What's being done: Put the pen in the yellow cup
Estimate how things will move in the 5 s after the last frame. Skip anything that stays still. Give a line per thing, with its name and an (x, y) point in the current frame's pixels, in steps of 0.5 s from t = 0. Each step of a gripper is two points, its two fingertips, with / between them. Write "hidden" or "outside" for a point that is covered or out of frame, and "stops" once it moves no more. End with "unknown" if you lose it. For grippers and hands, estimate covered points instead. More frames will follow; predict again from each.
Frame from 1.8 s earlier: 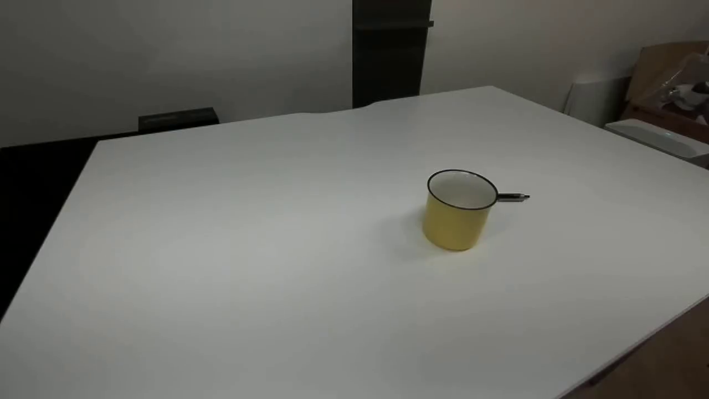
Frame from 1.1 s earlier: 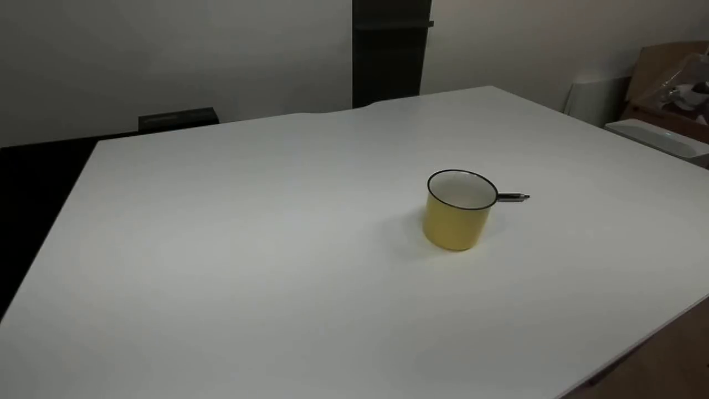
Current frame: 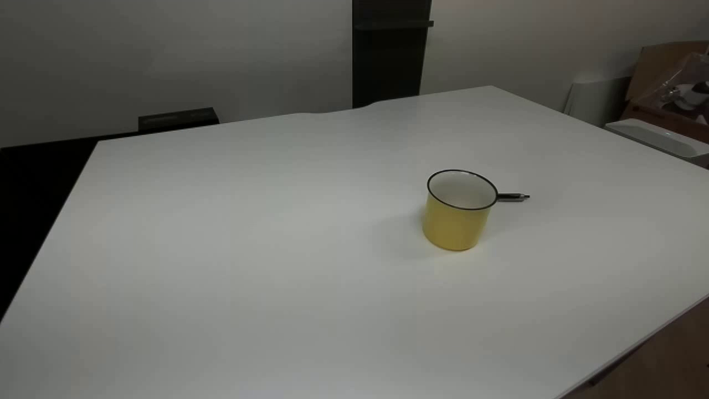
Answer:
gripper: outside outside outside/(593, 26) (535, 10)/(543, 47) (498, 65)/(518, 98) (499, 70)/(520, 104) (538, 96)/(556, 132) (536, 119)/(552, 154) (538, 132)/(555, 167) (522, 153)/(540, 184) (495, 164)/(515, 194)

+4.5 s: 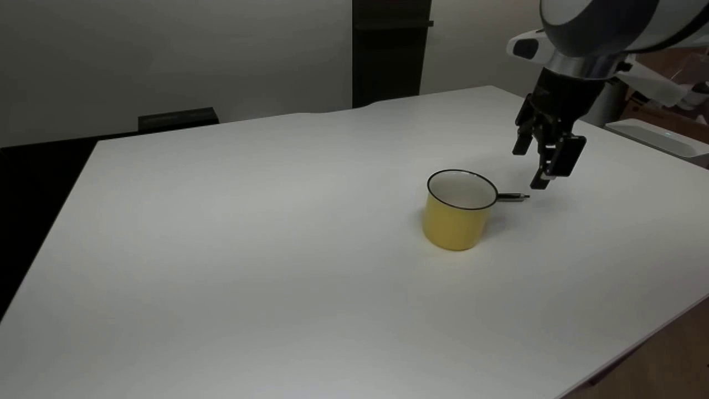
black pen: (493, 196) (493, 196) (493, 196) (493, 196) (493, 196) (493, 196) (506, 193) (537, 170) (561, 108) (531, 84) (528, 97)
gripper: (519, 154)/(537, 185) (494, 165)/(514, 194) (486, 169)/(505, 199) (482, 166)/(493, 199) (477, 179)/(485, 211) (477, 191)/(480, 205) (487, 193)/(488, 197) (519, 175)/(521, 179) (545, 100)/(549, 103) (498, 98)/(502, 101) (486, 115)/(490, 117)

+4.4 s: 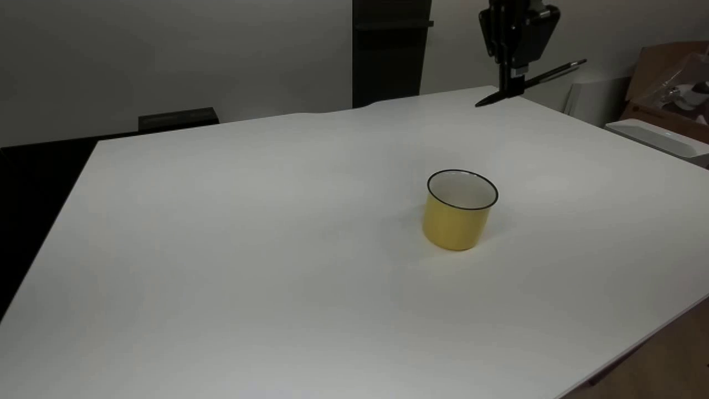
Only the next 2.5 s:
black pen: (532, 82) (528, 94) (525, 106) (521, 120) (513, 146) (497, 151)
gripper: (507, 91)/(512, 94) (483, 114)/(488, 117) (504, 115)/(509, 118) (498, 136)/(503, 140) (493, 164)/(498, 168) (477, 165)/(482, 169)

